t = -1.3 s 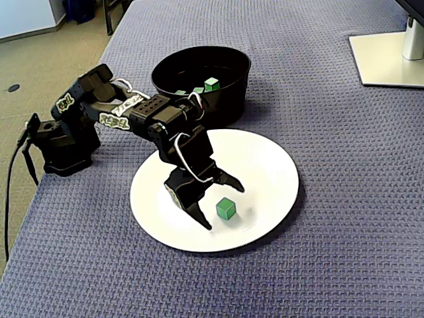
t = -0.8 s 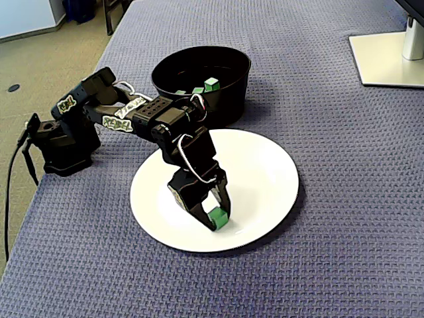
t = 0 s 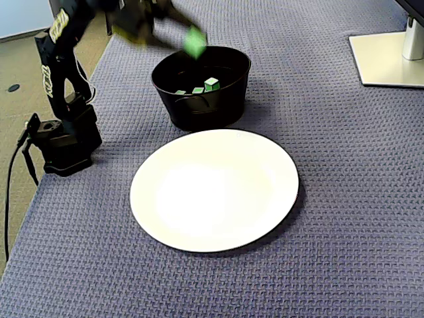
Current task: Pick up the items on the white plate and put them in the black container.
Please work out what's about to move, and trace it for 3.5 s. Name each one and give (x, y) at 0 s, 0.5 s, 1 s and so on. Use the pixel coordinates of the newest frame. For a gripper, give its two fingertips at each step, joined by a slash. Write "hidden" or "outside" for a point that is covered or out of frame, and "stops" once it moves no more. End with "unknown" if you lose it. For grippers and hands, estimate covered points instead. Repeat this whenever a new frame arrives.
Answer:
small green cube: (195, 42) (188, 40) (183, 77) hidden hidden hidden hidden hidden
gripper: (192, 55)/(194, 53) (180, 5)/(180, 3) (192, 85)/(192, 83) (183, 83)/(186, 52) (169, 73)/(169, 72) (138, 147)/(138, 147) (130, 152)/(130, 152) (130, 152)/(131, 150)

